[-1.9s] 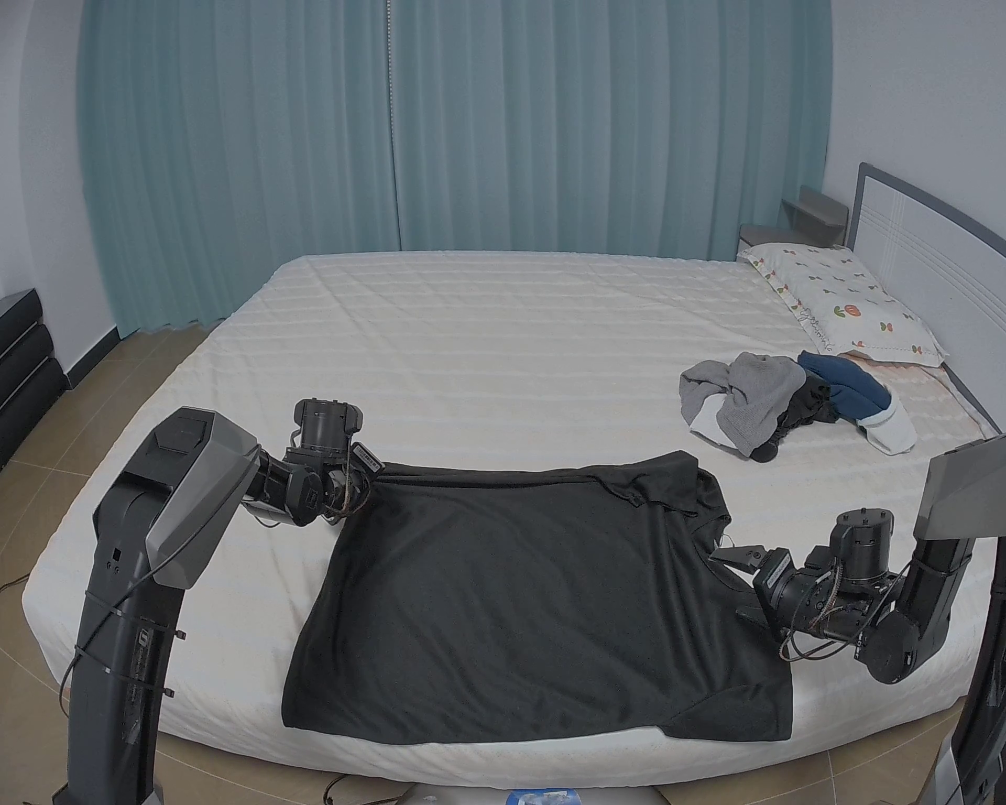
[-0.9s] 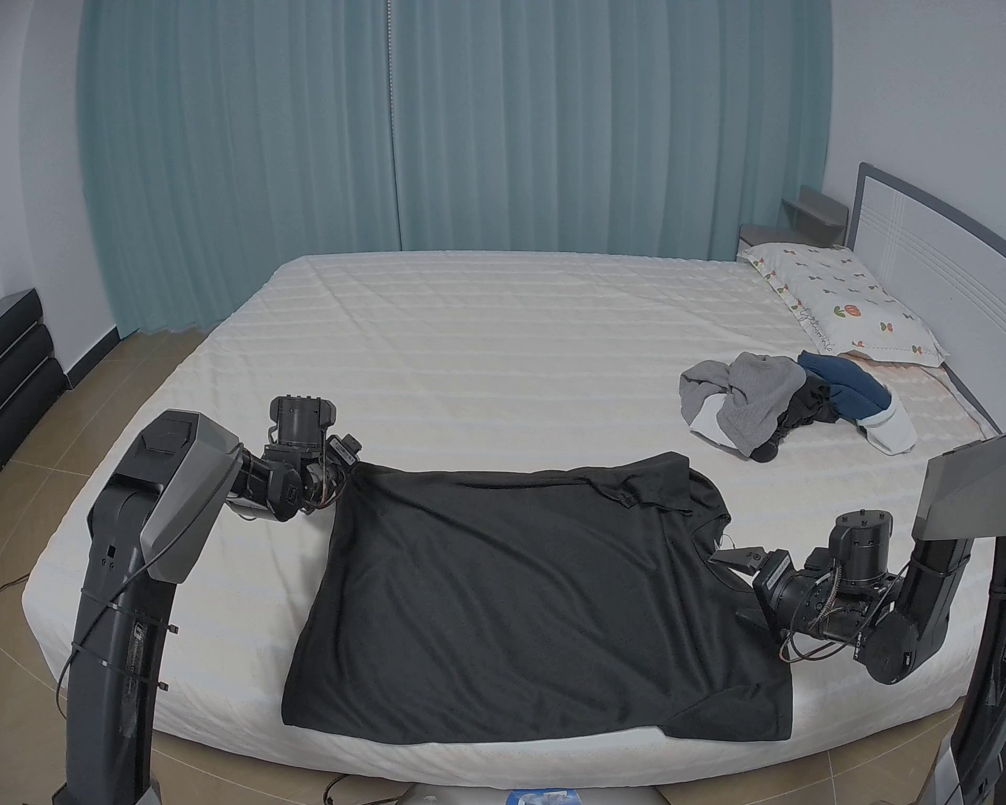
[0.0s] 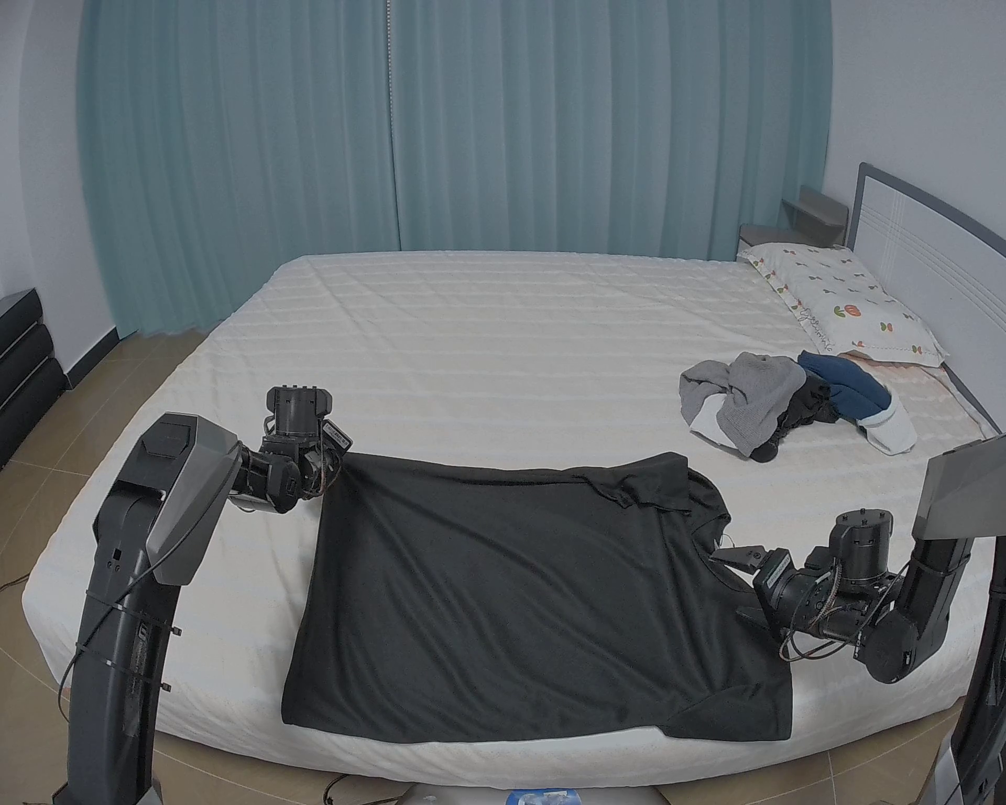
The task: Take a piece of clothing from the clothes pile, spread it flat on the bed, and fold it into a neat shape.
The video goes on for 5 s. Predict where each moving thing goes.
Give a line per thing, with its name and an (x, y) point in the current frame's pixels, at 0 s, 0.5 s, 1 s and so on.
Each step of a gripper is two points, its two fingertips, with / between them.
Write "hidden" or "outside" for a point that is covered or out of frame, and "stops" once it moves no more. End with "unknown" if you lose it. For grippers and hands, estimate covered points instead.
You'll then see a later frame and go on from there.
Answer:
robot's left gripper: (325, 454)/(327, 452) (308, 486)/(344, 440) (310, 509)/(343, 458) (311, 517)/(345, 465) stops
robot's right gripper: (717, 549)/(741, 602) (727, 511)/(750, 565) (683, 467)/(724, 510) (652, 475)/(701, 503) (676, 453)/(678, 455) (689, 408)/(691, 410) (659, 449)/(704, 479) (653, 462)/(698, 491) (675, 442)/(678, 444) (684, 408)/(687, 410) (655, 452)/(701, 482)

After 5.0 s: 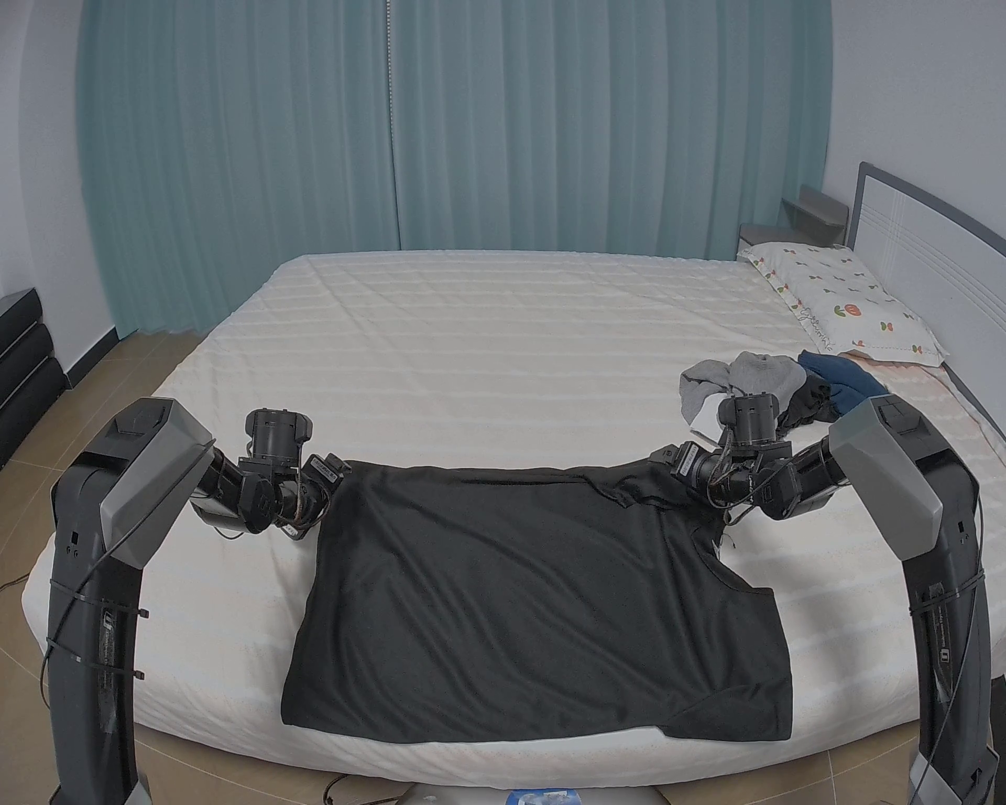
robot's left gripper: (313, 521)/(348, 472) (313, 521)/(348, 472) (313, 521)/(348, 471) (313, 521)/(348, 471) (313, 521)/(348, 471) (313, 521)/(348, 471) (313, 521)/(348, 472) (314, 519)/(348, 470) (314, 515)/(349, 466) (316, 505)/(352, 457) (326, 491)/(352, 461)
robot's right gripper: (655, 452)/(701, 482) (643, 467)/(691, 495) (662, 475)/(673, 481) (664, 438)/(667, 440) (669, 413)/(671, 415) (667, 422)/(711, 456) (690, 460)/(735, 492) (712, 484)/(718, 488) (725, 455)/(727, 457) stops

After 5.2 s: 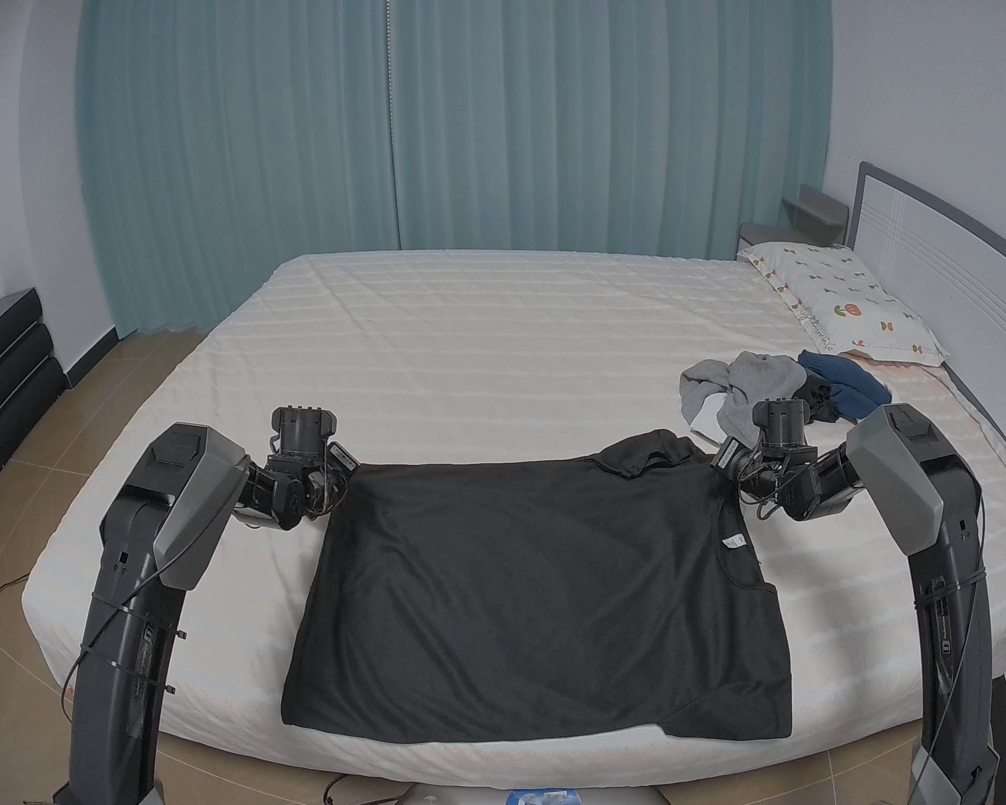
black T-shirt: (536, 594) (534, 588) (533, 587) (533, 588) (533, 588) (532, 576) (525, 559) (515, 544) (490, 546) stops
robot's left gripper: (338, 477)/(340, 474) (323, 445)/(324, 443) (321, 454)/(324, 448) (304, 490)/(338, 444) (289, 504)/(323, 451) (275, 581)/(310, 526) (278, 602)/(314, 546) (282, 601)/(318, 545) (265, 621)/(310, 573) (243, 651)/(289, 607) (252, 646)/(293, 604)
robot's right gripper: (725, 458)/(727, 460) (731, 445)/(733, 447) (729, 449)/(731, 451) (712, 438)/(753, 471) (743, 480)/(783, 522) (761, 525)/(796, 571) (751, 567)/(784, 610) (745, 583)/(779, 624) (741, 591)/(776, 631) (736, 603)/(773, 641) (734, 606)/(771, 643)

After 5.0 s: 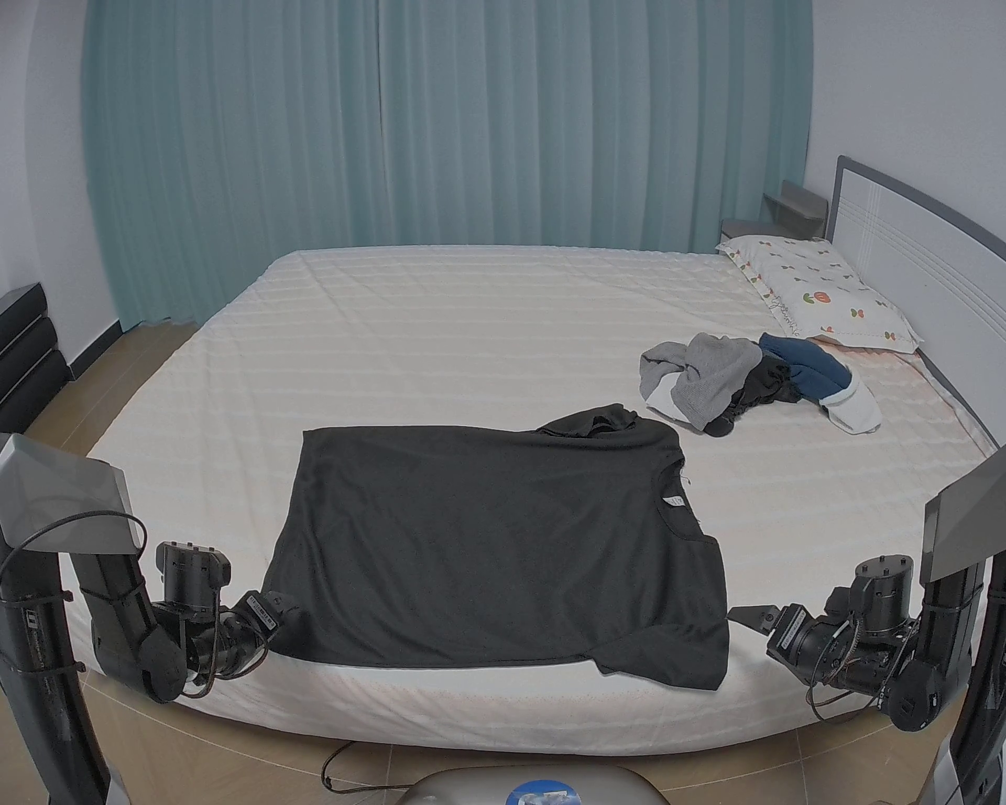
black T-shirt: (490, 547) (488, 546) (486, 545) (486, 544) (487, 539) (487, 527) (486, 527) (486, 527) (486, 527) (487, 529) (489, 536)
robot's left gripper: (252, 646)/(293, 604) (251, 635)/(254, 633) (237, 651)/(240, 649) (232, 636)/(235, 634) (235, 607)/(237, 604) (241, 579)/(243, 575) (245, 585)/(248, 581) (244, 588)/(246, 585) (243, 590)/(245, 587) (241, 591)/(243, 587) (223, 596)/(226, 594)
robot's right gripper: (734, 606)/(771, 643) (734, 606)/(771, 644) (713, 614)/(753, 648) (691, 609)/(725, 635) (703, 595)/(705, 597) (698, 526)/(701, 528) (681, 516)/(715, 547) (675, 558)/(718, 592) (664, 580)/(685, 594) (689, 599)/(691, 601) (725, 647)/(728, 649)

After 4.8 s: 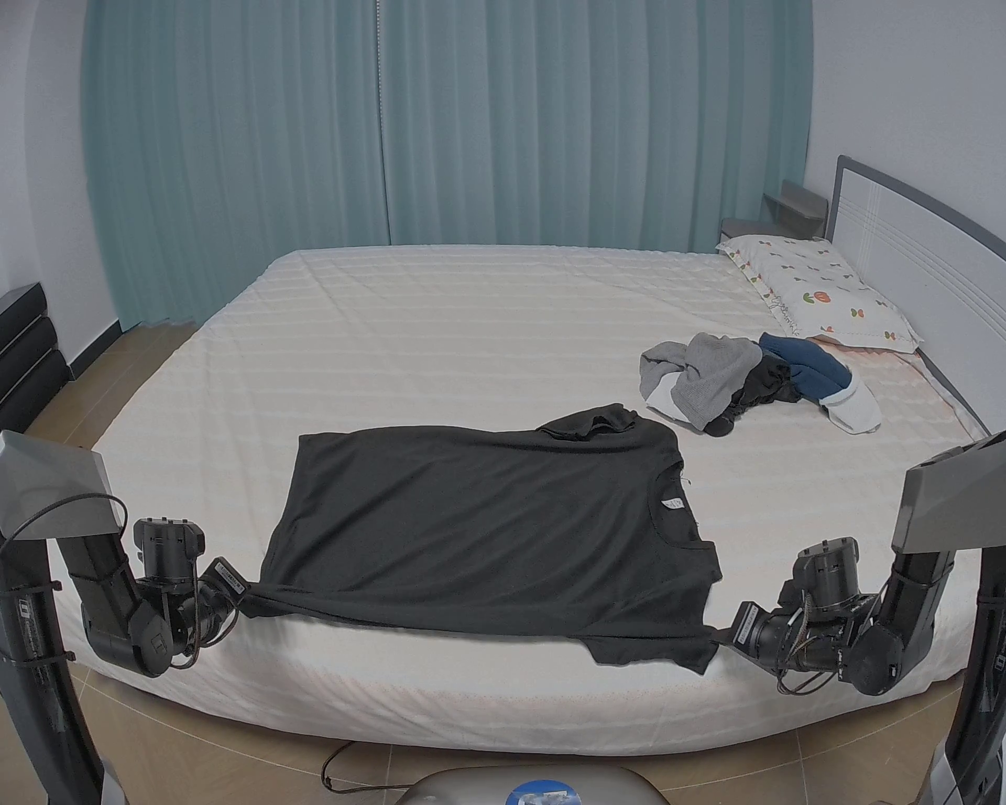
black T-shirt: (489, 531) (489, 542) (487, 548) (486, 552) (488, 554) (497, 554) (519, 552) (526, 573) (529, 597) (530, 608) (530, 608)
robot's left gripper: (230, 592)/(233, 589) (218, 614)/(221, 612) (218, 638)/(221, 636) (217, 652)/(237, 642) (196, 642)/(250, 614) (201, 632)/(252, 599) (201, 631)/(251, 597) (221, 634)/(268, 594) (232, 635)/(279, 594) (246, 643)/(290, 600) (254, 654)/(297, 611)
robot's right gripper: (715, 628)/(717, 629) (724, 676)/(726, 677) (720, 689)/(723, 691) (699, 679)/(728, 689) (695, 636)/(735, 673) (697, 633)/(732, 673) (700, 628)/(733, 670) (708, 590)/(739, 635) (682, 543)/(719, 587) (652, 451)/(697, 494) (643, 435)/(688, 473)

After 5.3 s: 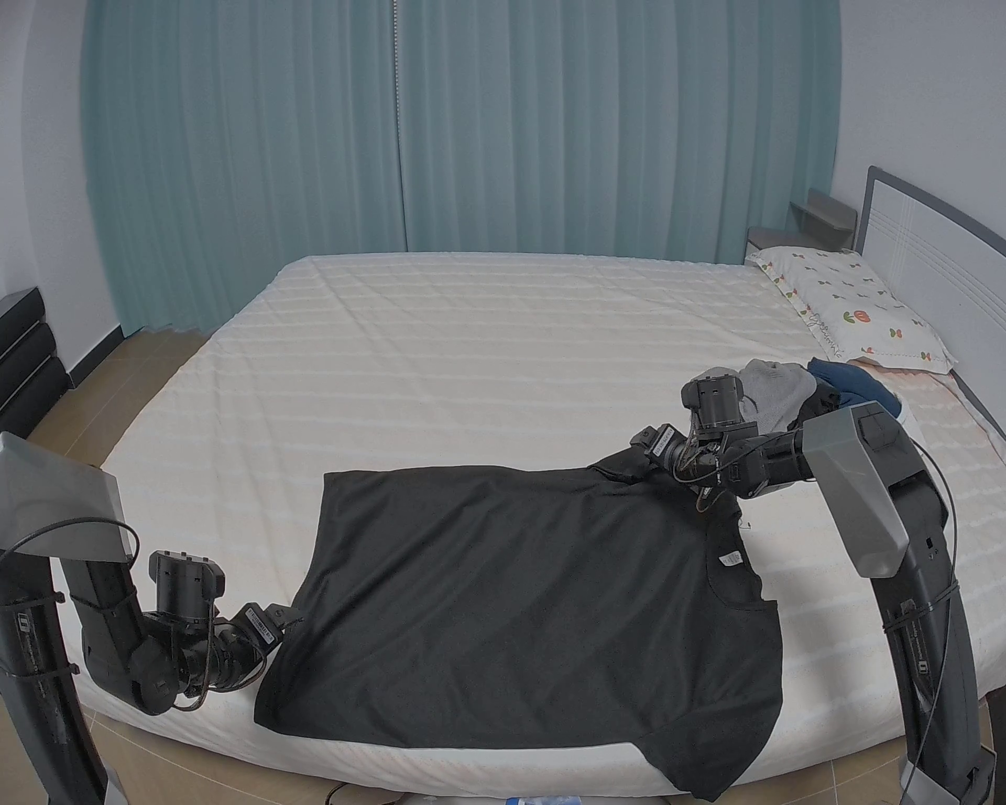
robot's left gripper: (255, 659)/(298, 616) (255, 662)/(299, 620) (256, 664)/(300, 623) (259, 667)/(303, 626) (261, 632)/(301, 585) (288, 511)/(324, 458) (330, 469)/(365, 421) (340, 489)/(379, 448) (353, 482)/(369, 465) (339, 464)/(341, 461) (321, 457)/(323, 455)
robot's right gripper: (638, 436)/(682, 472) (654, 445)/(661, 451) (675, 389)/(677, 391) (650, 410)/(690, 428) (671, 427)/(716, 453) (702, 438)/(738, 480) (733, 467)/(747, 524) (738, 483)/(747, 541) stops

